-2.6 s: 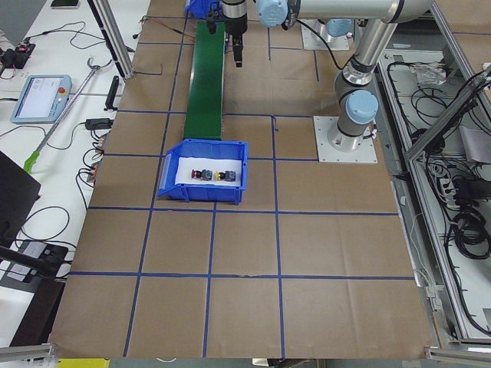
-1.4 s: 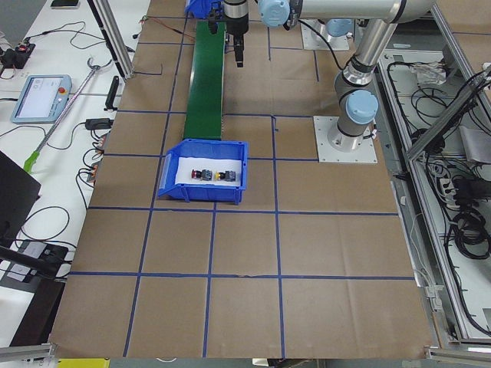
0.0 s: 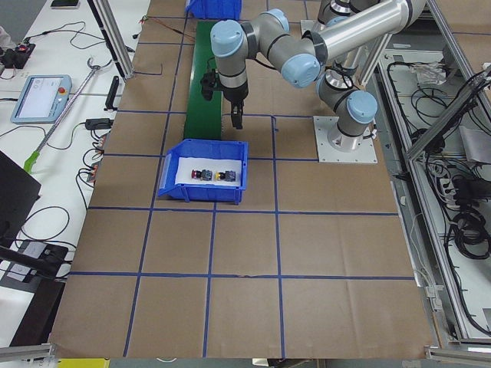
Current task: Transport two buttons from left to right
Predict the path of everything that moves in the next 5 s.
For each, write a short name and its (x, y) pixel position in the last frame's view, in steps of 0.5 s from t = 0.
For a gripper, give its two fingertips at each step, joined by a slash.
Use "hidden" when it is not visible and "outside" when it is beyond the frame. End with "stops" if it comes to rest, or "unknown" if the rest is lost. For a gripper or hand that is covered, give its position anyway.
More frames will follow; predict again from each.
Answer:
yellow push button: (226, 176) (226, 176) (226, 176) (226, 176) (226, 176) (225, 176) (225, 176) (224, 175) (216, 165) (209, 137) (201, 110)
robot's left gripper: (239, 128)/(241, 107) (240, 149)/(241, 127) (234, 161)/(235, 140) (228, 174)/(228, 153) (229, 179)/(230, 160) (230, 182)/(231, 163) (229, 184)/(230, 166) (228, 181)/(229, 170) (216, 173)/(217, 164) (202, 147)/(204, 138) (197, 108)/(199, 100)

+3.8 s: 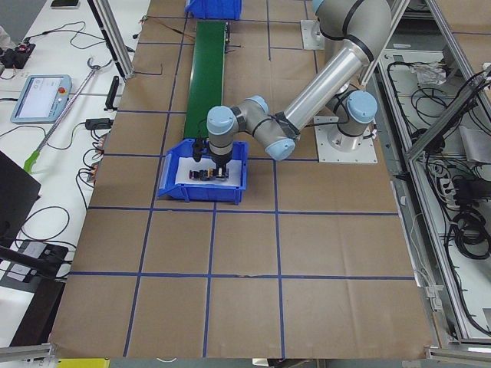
yellow push button: (219, 173) (211, 146) (204, 118) (198, 96) (201, 102) (204, 108) (206, 109) (206, 105) (207, 102) (207, 100) hidden
robot's left gripper: (221, 178)/(221, 170) (207, 158)/(208, 149) (196, 118)/(198, 109) (202, 103)/(203, 96) (208, 114)/(209, 108) (209, 117)/(211, 106) (204, 113)/(207, 98) (197, 95)/(200, 79) (192, 93)/(195, 77) (192, 124)/(195, 105) (196, 155)/(202, 134)

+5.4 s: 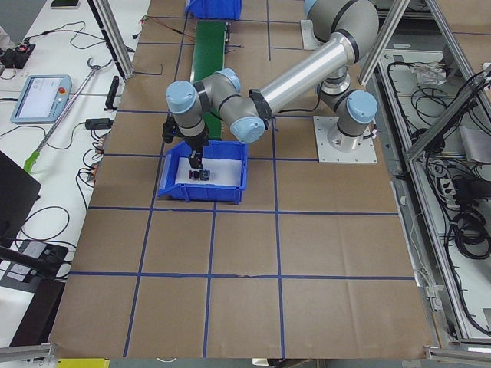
yellow push button: hidden (208, 87) (208, 86) (208, 82) (209, 79) (209, 77) hidden hidden (209, 66) hidden hidden
red push button: (199, 175) (199, 175) (199, 175) (199, 175) (198, 175) (196, 167) (191, 150) (187, 133) (192, 106) (196, 101) (198, 105)
robot's left gripper: (201, 167)/(206, 146) (203, 175)/(208, 155) (202, 182)/(207, 163) (201, 185)/(206, 166) (199, 182)/(202, 170) (194, 176)/(197, 167) (188, 159)/(192, 150) (188, 140)/(191, 131) (193, 110)/(196, 102) (201, 95)/(203, 87) (205, 106)/(207, 99)

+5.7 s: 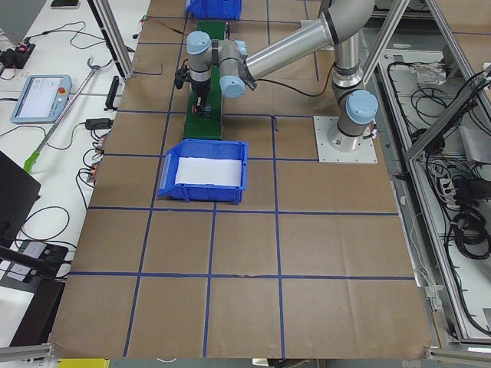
red push button: (202, 110) (201, 109) (201, 108) (201, 106) (202, 102) (202, 99) (202, 95) (203, 92) (203, 89) (203, 85) (204, 82)
robot's left gripper: (202, 115)/(204, 108) (200, 116)/(203, 107) (197, 113)/(201, 99) (204, 92)/(207, 76) (231, 71)/(231, 54) (243, 72)/(242, 56) (240, 70)/(240, 54) (240, 69)/(240, 52) (241, 68)/(241, 51) stops
robot's right gripper: (226, 0)/outside (221, 6)/outside (214, 15)/(217, 5) (205, 22)/(207, 12) (204, 28)/(206, 19) (205, 33)/(208, 23) (207, 35)/(210, 26) (212, 40)/(215, 30) (214, 40)/(216, 33) (208, 23)/(210, 18) outside

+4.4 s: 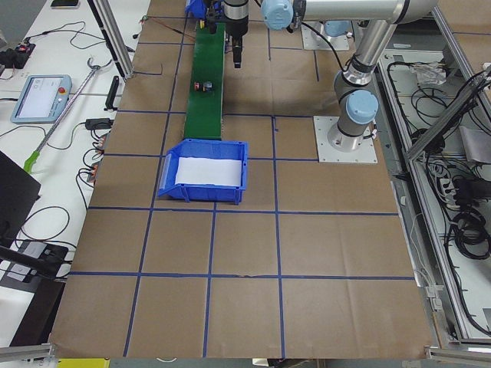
red push button: (203, 86) (204, 83) (204, 80) (204, 77) (204, 74) (204, 71) (205, 67) (205, 64) (205, 61) (206, 59) (206, 56)
robot's right gripper: (210, 29)/(212, 25) outside outside outside (228, 5)/(229, 2) (227, 4)/outside outside outside outside outside (208, 8)/outside

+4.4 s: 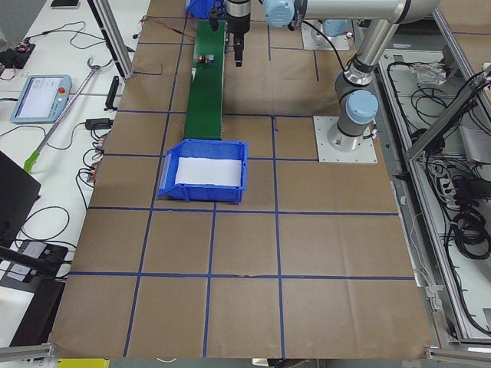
red push button: (206, 59) (206, 56) (206, 54) (206, 51) (206, 48) (207, 45) (207, 42) (207, 39) (207, 37) (206, 36) hidden
robot's right gripper: outside (209, 6)/outside (206, 14)/(208, 4) (204, 19)/(206, 9) (205, 25)/(207, 15) (207, 30)/(210, 20) (211, 36)/(213, 26) (210, 42)/(212, 32) (210, 44)/(212, 35) (209, 38)/(210, 34) (207, 2)/outside

